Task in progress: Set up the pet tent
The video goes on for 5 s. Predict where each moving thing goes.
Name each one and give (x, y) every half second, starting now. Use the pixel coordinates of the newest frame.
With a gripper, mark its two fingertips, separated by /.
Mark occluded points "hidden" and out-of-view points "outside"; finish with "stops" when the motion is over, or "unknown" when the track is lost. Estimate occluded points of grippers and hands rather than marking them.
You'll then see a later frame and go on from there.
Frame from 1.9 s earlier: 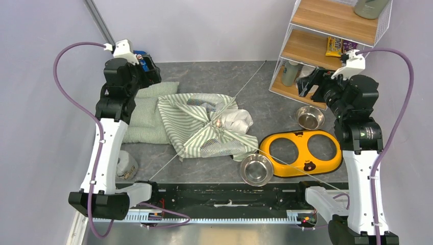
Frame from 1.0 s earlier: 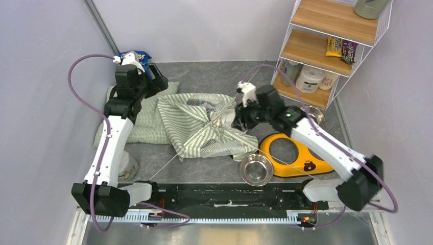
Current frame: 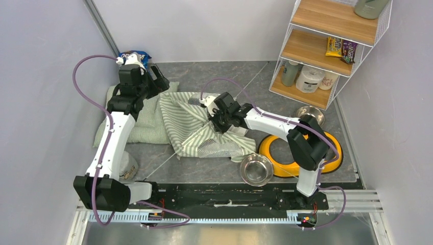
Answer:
green striped pet tent: (205, 126) (201, 117) (201, 107) (203, 105) (204, 106) (204, 106) (204, 105) (203, 99) (202, 99) (201, 96) (200, 92)
robot's left gripper: (151, 89)/(167, 81) (148, 84)/(165, 76) (146, 81)/(162, 73) (151, 82)/(167, 75) (153, 86)/(169, 79) (156, 90)/(171, 84) (156, 91)/(171, 84) (156, 91)/(171, 84) (157, 92)/(172, 85) (159, 95)/(173, 88) (160, 96)/(175, 89)
robot's right gripper: (216, 130)/(216, 130) (213, 122)/(213, 122) (215, 109)/(215, 109) (209, 107)/(209, 107) (212, 113)/(227, 106) (240, 147)/(251, 140) (249, 146)/(249, 146) (245, 130)/(245, 130) (234, 133)/(234, 133) (218, 130)/(218, 130) (205, 126)/(205, 126)

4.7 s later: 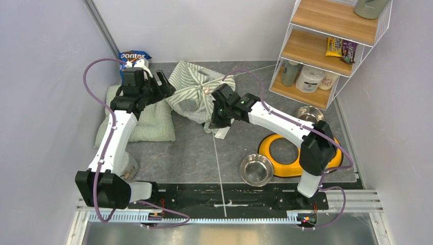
green striped pet tent: (201, 94) (199, 90) (196, 86) (194, 83) (194, 82) (193, 76) (192, 73) (189, 74) (188, 70) (186, 68) (183, 67)
robot's left gripper: (159, 95)/(174, 89) (165, 98)/(179, 93) (175, 98)/(185, 93) (180, 97)/(183, 95) (185, 97)/(185, 97) (185, 88)/(185, 88) (185, 83)/(185, 83) (174, 79)/(184, 72) (164, 68)/(178, 61) (152, 86)/(166, 82) (166, 98)/(181, 99)
robot's right gripper: (211, 127)/(211, 127) (201, 125)/(201, 125) (193, 117)/(193, 117) (186, 113)/(186, 113) (186, 119)/(192, 118) (200, 147)/(205, 144) (209, 164)/(210, 164) (205, 161)/(205, 161) (196, 152)/(196, 152) (186, 140)/(186, 140) (181, 137)/(181, 137)

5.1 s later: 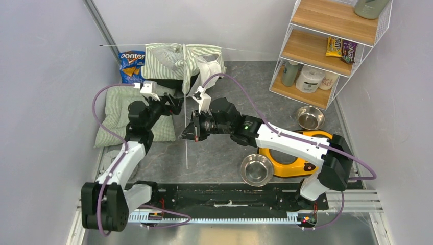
green striped pet tent: (183, 67) (183, 67) (183, 68) (183, 66) (183, 62) (182, 58) (179, 58) (177, 58) (174, 61) stops
robot's left gripper: (169, 96)/(183, 97) (179, 89)/(192, 95) (186, 89)/(191, 91) (187, 90)/(187, 90) (185, 87)/(185, 87) (184, 90)/(184, 90) (178, 96)/(178, 96) (178, 103)/(178, 103) (177, 113)/(177, 113) (178, 110)/(178, 110) (181, 111)/(181, 111)
robot's right gripper: (180, 136)/(180, 136) (177, 136)/(177, 136) (177, 136)/(177, 136) (178, 133)/(178, 133) (175, 118)/(175, 118) (178, 112)/(178, 112) (174, 98)/(174, 98) (171, 93)/(171, 93) (171, 88)/(171, 88) (171, 85)/(171, 85) (172, 90)/(174, 90)

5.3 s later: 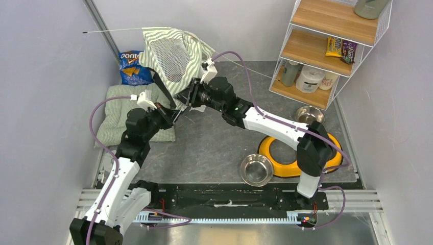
robot's right gripper: (175, 96)/(180, 95) (178, 109)/(184, 108) (176, 112)/(176, 112) (175, 111)/(175, 111) (175, 105)/(175, 105) (177, 96)/(177, 96) (175, 85)/(175, 85) (173, 80)/(173, 80) (170, 79)/(170, 79) stops

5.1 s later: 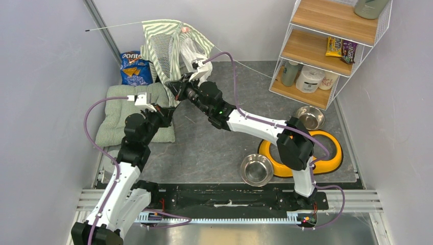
green striped pet tent: (175, 55) (175, 56) (173, 58) (173, 58) (174, 59) (173, 61) (173, 62) (172, 61) (172, 62) (173, 66) (176, 78)
robot's left gripper: (174, 108)/(174, 108) (174, 108)/(174, 108) (174, 109)/(174, 109) (175, 109)/(175, 109) (180, 111)/(180, 111) (181, 114)/(181, 114) (180, 113)/(180, 113) (178, 114)/(178, 114) (178, 113)/(178, 113) (180, 117)/(180, 117) (169, 115)/(178, 115)
robot's right gripper: (168, 81)/(168, 81) (169, 81)/(169, 81) (168, 88)/(168, 88) (170, 91)/(170, 91) (175, 88)/(177, 87) (177, 84)/(177, 84) (170, 80)/(170, 80) (170, 80)/(170, 80) (170, 80)/(170, 80) (174, 87)/(174, 87) (193, 113)/(193, 113)

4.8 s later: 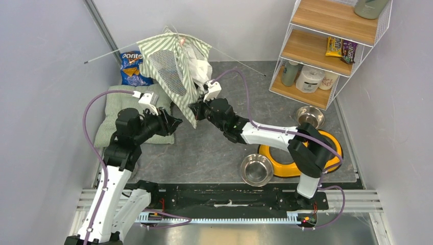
green striped pet tent: (175, 73) (179, 88) (180, 91) (180, 91) (179, 91) (183, 94) (198, 95) (202, 97) (203, 94) (193, 94) (190, 90)
robot's left gripper: (175, 118)/(181, 119) (154, 102)/(171, 102) (140, 89)/(160, 88) (132, 89)/(152, 88) (129, 91)/(149, 89) (123, 91)/(143, 89) (139, 100)/(158, 99) (155, 114)/(169, 115) (164, 108)/(164, 108) (157, 96)/(157, 96) (165, 105)/(165, 105)
robot's right gripper: (189, 105)/(189, 105) (198, 129)/(205, 125) (194, 121)/(207, 114) (194, 101)/(205, 95) (191, 100)/(191, 100) (192, 104)/(192, 104) (218, 102)/(218, 102) (224, 107)/(224, 107) (221, 104)/(221, 104) (217, 98)/(218, 97) (220, 100)/(230, 92)

